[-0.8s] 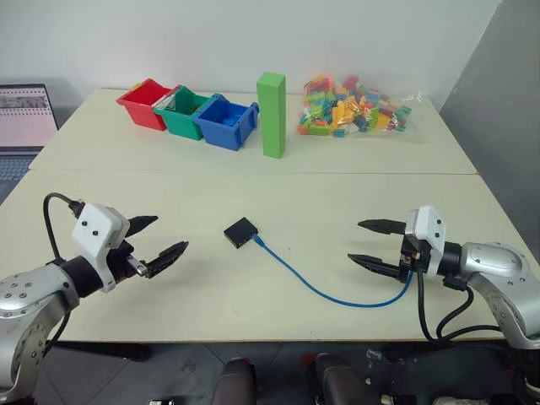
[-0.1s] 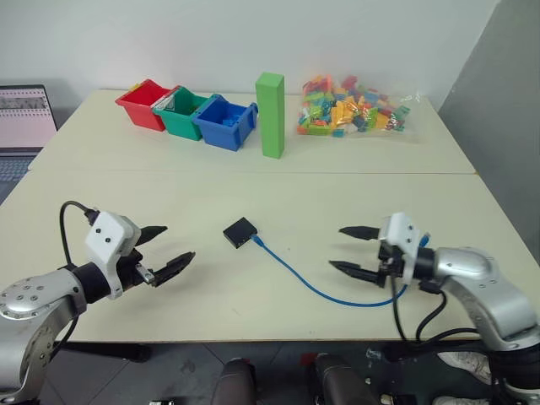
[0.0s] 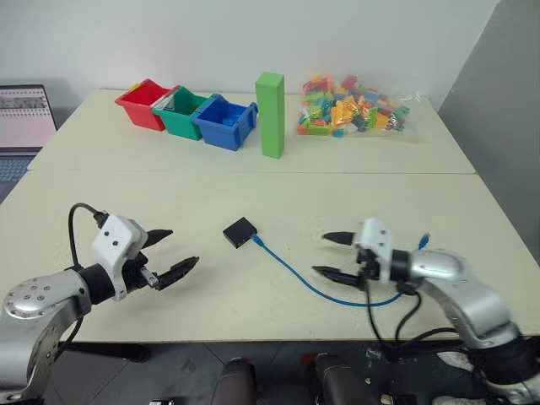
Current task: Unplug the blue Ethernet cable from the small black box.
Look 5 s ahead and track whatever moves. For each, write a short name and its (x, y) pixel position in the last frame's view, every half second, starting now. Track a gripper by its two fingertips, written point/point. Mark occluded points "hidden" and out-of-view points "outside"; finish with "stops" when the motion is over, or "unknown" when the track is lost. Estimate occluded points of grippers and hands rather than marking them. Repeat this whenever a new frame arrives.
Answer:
small black box: (240, 233) (240, 233) (240, 234) (228, 240) (216, 248) (223, 247) (228, 249) (229, 251) (232, 262) (232, 270) (231, 272)
blue Ethernet cable: (347, 278) (347, 278) (347, 278) (347, 268) (344, 262) (347, 262) (349, 263) (351, 263) (357, 269) (360, 272) (359, 273)
left gripper: (173, 231)/(199, 257) (183, 238)/(205, 266) (181, 243)/(202, 269) (207, 245)/(218, 262) (228, 246)/(236, 255) (226, 247)/(233, 255) (227, 249)/(233, 256) (229, 251)/(235, 256) (232, 261)/(236, 269) (234, 268)/(237, 276) (233, 269)/(236, 277)
right gripper: (321, 236)/(311, 267) (281, 236)/(267, 254) (262, 237)/(254, 245) (250, 232)/(248, 239) (238, 232)/(239, 241) (244, 230)/(246, 240) (248, 231)/(250, 242) (246, 234)/(250, 254) (254, 242)/(253, 262) (255, 247)/(251, 267) (252, 253)/(250, 267)

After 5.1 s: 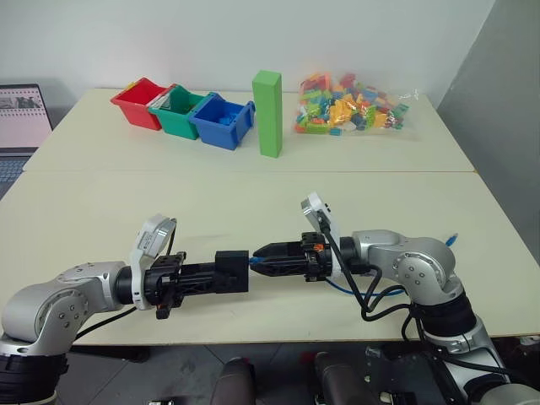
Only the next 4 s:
small black box: (231, 272) (231, 272) (226, 278) (222, 257) (218, 226) (199, 202) (191, 197) stops
blue Ethernet cable: (359, 273) (359, 273) (374, 272) (384, 254) (393, 241) stops
left gripper: (233, 269)/(235, 278) (233, 270)/(235, 278) (228, 276)/(230, 284) (223, 255)/(226, 263) (217, 225)/(223, 231) (197, 197)/(206, 204) (184, 193)/(204, 203) (161, 219)/(189, 233) (146, 227)/(177, 245)
right gripper: (252, 255)/(250, 267) (256, 258)/(252, 267) (284, 249)/(281, 255) (301, 198)/(294, 203) (319, 162)/(305, 170) (293, 174)/(279, 199) (281, 184)/(265, 217) (309, 193)/(293, 223) (328, 199)/(313, 230)

